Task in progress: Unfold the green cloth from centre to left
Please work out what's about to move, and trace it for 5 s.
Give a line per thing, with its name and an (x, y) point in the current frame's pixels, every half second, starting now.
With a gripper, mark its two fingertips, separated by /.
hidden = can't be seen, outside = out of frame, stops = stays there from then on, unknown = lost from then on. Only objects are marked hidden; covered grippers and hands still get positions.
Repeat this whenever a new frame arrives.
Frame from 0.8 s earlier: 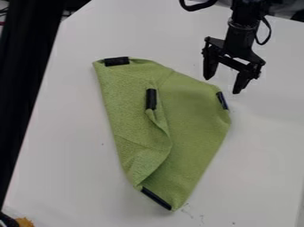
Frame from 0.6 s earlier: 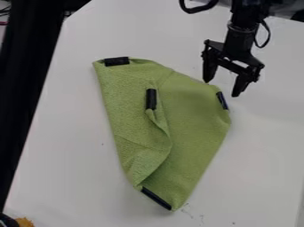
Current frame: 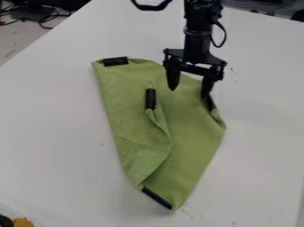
black robot gripper: (172, 90)/(204, 98) (163, 73)/(196, 77) (139, 94)/(171, 99) (136, 102)/(157, 107) (145, 106)/(154, 108) (148, 106)/(155, 108) (144, 104)/(163, 107) (138, 104)/(169, 109) (145, 105)/(161, 108) (146, 102)/(155, 103) (104, 105)/(112, 106)

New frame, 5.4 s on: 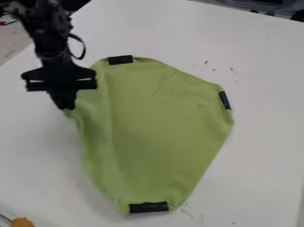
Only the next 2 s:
green cloth: (147, 127) (141, 129) (137, 132) (134, 133) (134, 133)
black robot gripper: (63, 109)/(71, 109) (43, 127)/(57, 126) (19, 128)/(48, 128) (8, 118)/(46, 122) (15, 108)/(52, 114)

